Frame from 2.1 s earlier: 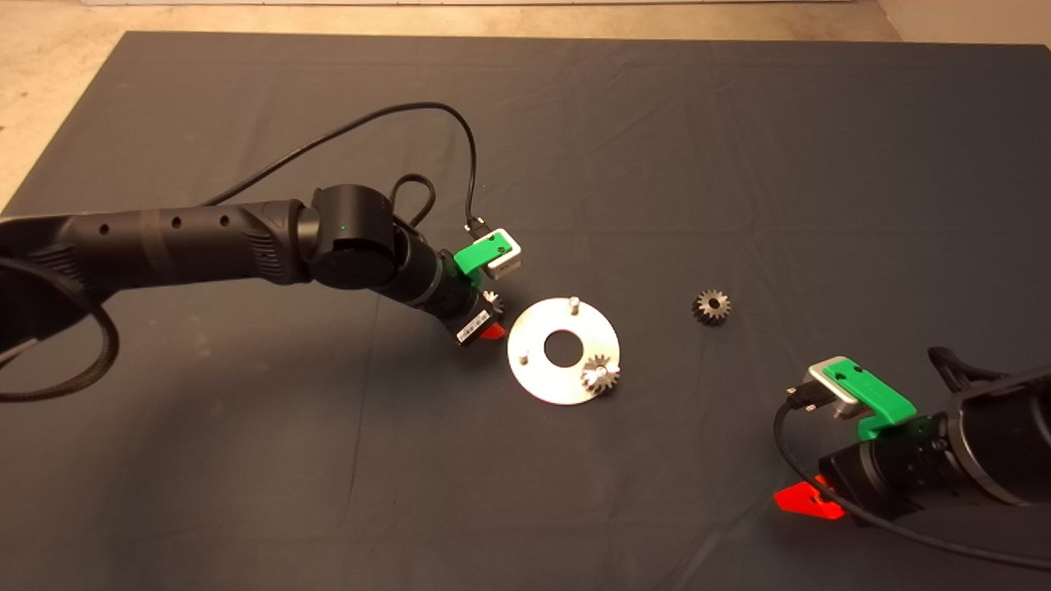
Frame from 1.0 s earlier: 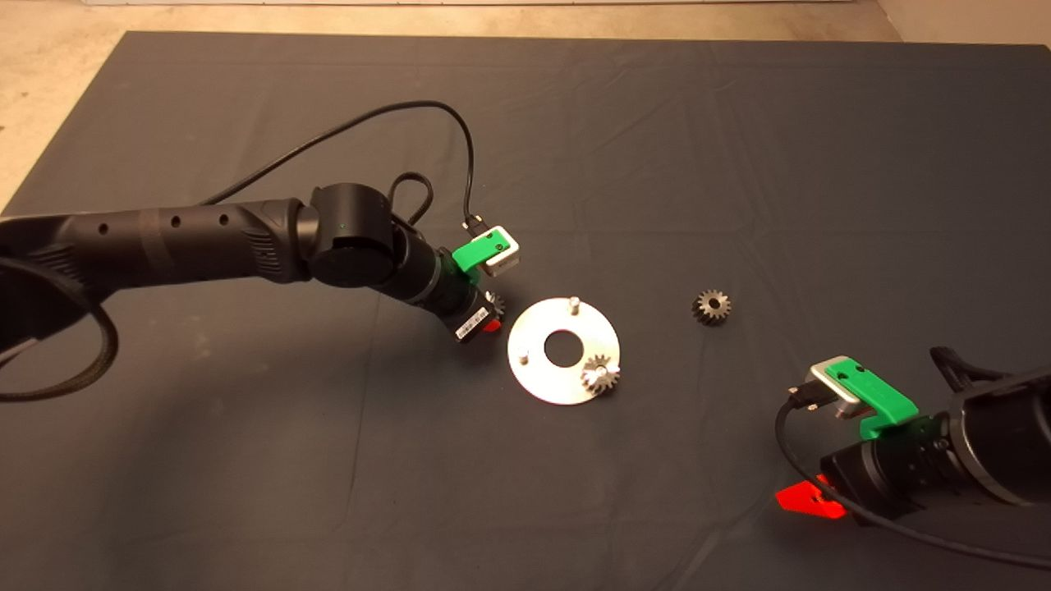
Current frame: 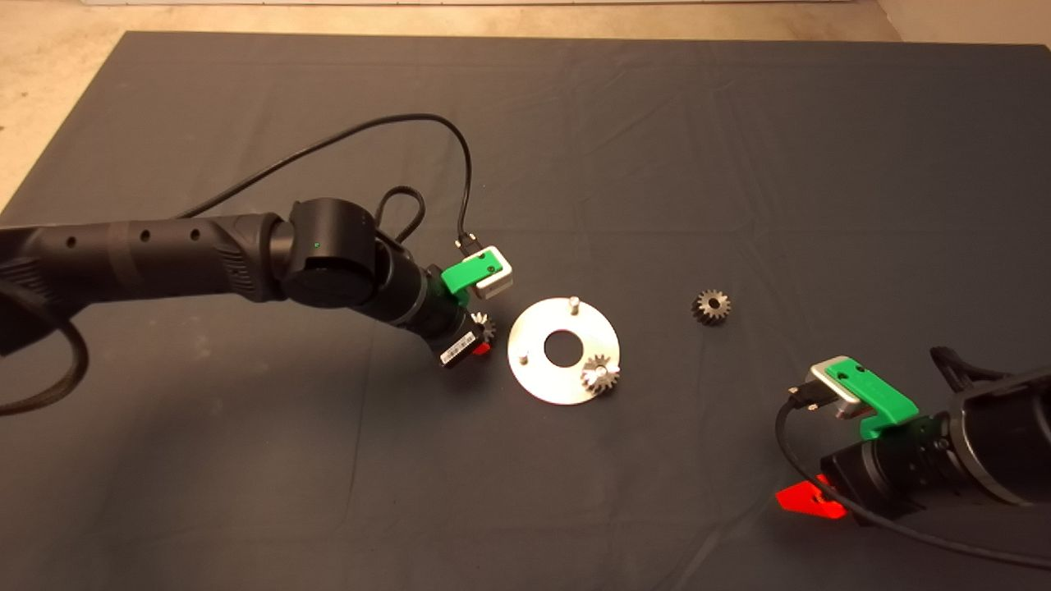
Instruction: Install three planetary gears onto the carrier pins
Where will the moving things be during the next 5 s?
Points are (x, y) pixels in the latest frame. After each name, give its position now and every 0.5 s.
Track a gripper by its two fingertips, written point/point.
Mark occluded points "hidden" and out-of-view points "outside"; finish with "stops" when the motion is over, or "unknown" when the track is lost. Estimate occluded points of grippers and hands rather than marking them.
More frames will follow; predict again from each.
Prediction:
small metal gear: (478, 327) (475, 308) (479, 295) (492, 309) (511, 316) (517, 329) (521, 342) stops
robot's left gripper: (471, 326)/(481, 341) (470, 309)/(479, 324) (471, 291)/(481, 307) (481, 312)/(492, 329) (502, 314)/(513, 331) (508, 328)/(519, 345) (513, 338)/(524, 355) (518, 329)/(529, 346) (517, 340)/(528, 356) stops

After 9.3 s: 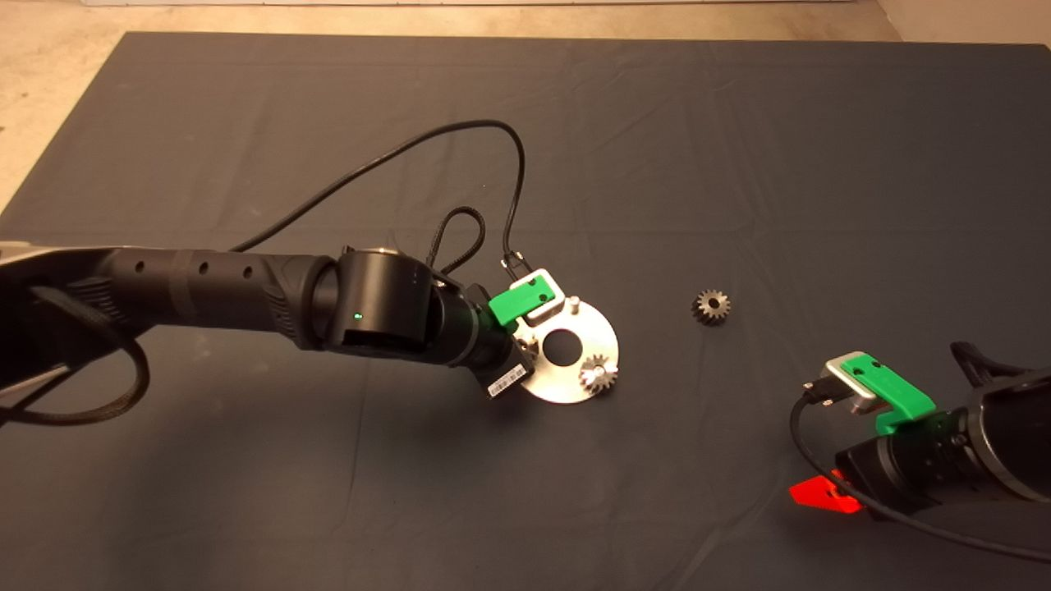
robot's left gripper: (511, 339)/(524, 359) (510, 338)/(527, 363) (499, 346)/(521, 383) (383, 375)/(409, 414) (359, 442)/(390, 485) (365, 446)/(397, 489) (373, 450)/(408, 491) (376, 456)/(411, 496) stops
robot's right gripper: (801, 492)/(870, 463) (801, 492)/(870, 463) (801, 492)/(870, 463) (801, 490)/(870, 462) (773, 431)/(841, 406) (759, 391)/(826, 369) (714, 373)/(775, 349) (704, 357)/(765, 335) (705, 333)/(767, 312) (687, 319)/(748, 300) (681, 313)/(742, 295)

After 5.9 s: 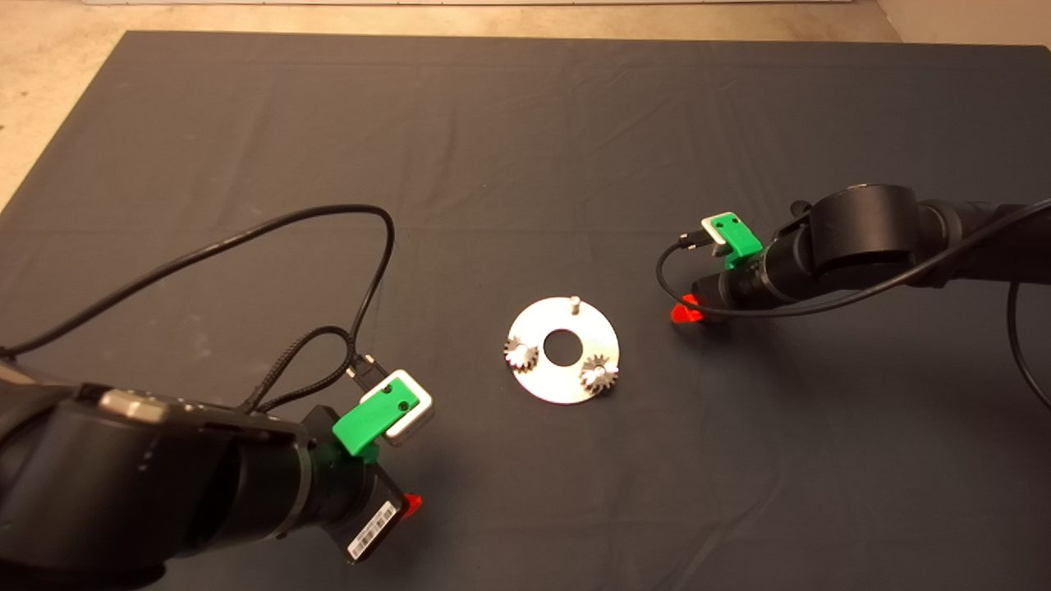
robot's right gripper: (679, 312)/(742, 294) (679, 313)/(742, 295) (677, 310)/(739, 294) (686, 308)/(743, 294) (691, 307)/(738, 295) (692, 307)/(736, 296) (693, 308)/(734, 297) stops

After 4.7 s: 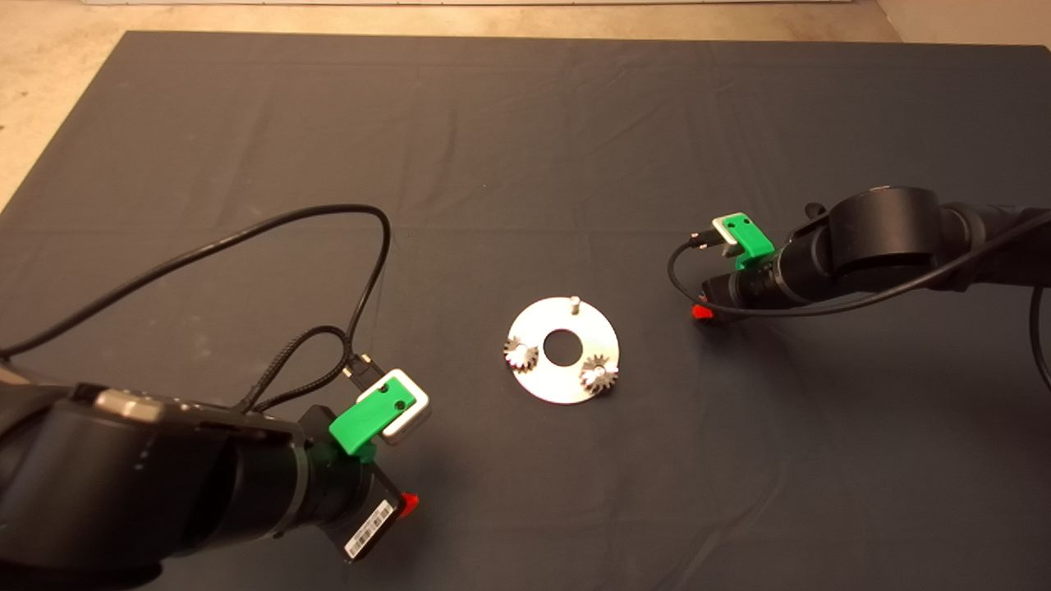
small metal gear: (711, 307) (711, 307) (711, 307) (711, 307) (711, 307) (711, 307) (708, 311) (702, 317) (661, 318) (628, 297) (606, 291)
robot's right gripper: (699, 308)/(734, 299) (701, 311)/(732, 303) (702, 312)/(730, 305) (701, 308)/(728, 302) (701, 306)/(726, 300) (702, 306)/(726, 301) (700, 311)/(722, 306) (698, 315)/(719, 309) (665, 325)/(684, 318) (619, 288)/(639, 280) (599, 293)/(619, 284)

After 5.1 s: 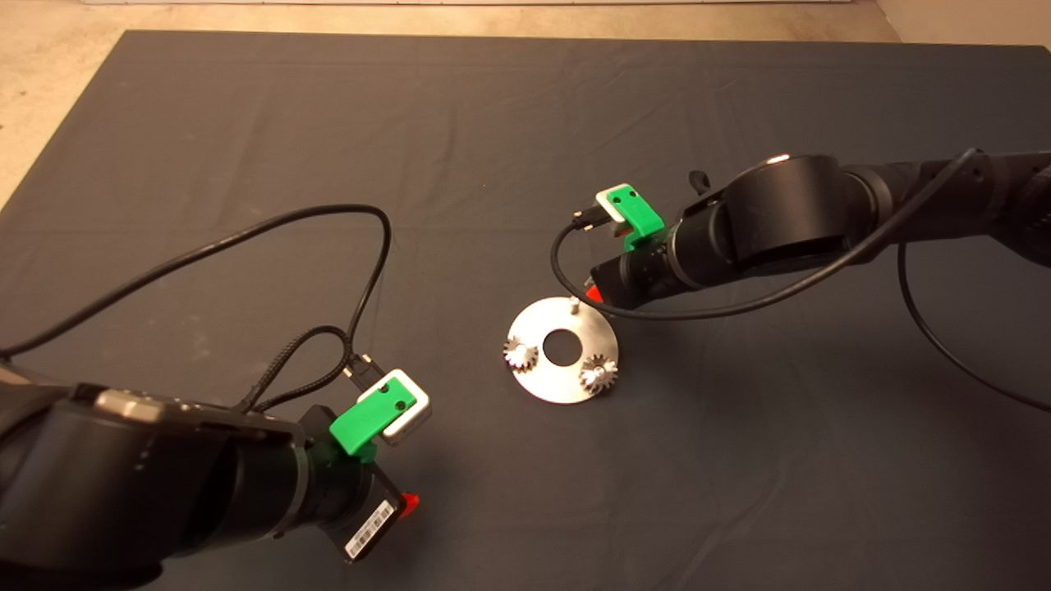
small metal gear: (601, 291) (588, 291) (583, 291) (580, 293) (576, 297) stops
robot's right gripper: (596, 291)/(616, 282) (580, 288)/(601, 279) (577, 288)/(597, 280) (573, 290)/(594, 281) (571, 293)/(591, 285) (572, 301)/(592, 293) (574, 299)/(594, 291) stops

